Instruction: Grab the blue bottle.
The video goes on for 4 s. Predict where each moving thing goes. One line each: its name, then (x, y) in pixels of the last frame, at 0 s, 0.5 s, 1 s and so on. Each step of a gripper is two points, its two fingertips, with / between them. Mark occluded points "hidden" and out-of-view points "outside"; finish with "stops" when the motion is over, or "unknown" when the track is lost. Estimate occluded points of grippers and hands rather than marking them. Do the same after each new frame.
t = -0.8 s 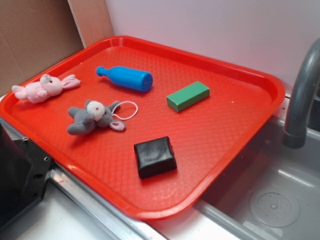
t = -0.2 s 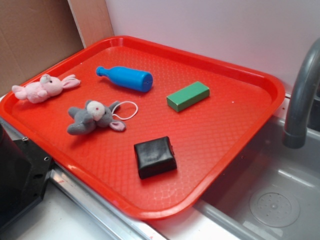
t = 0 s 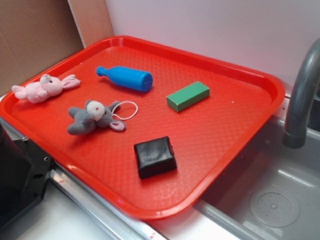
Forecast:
blue plastic bottle: (126, 79) (126, 79) (126, 79) (126, 79) (126, 79) (131, 72) (133, 70) (122, 46) hidden
robot's right gripper: outside outside outside/(118, 11) (134, 9)/(123, 28) (126, 35)/(123, 53) (127, 62)/(122, 80) (124, 71)/(121, 84) (110, 52)/(115, 64) outside

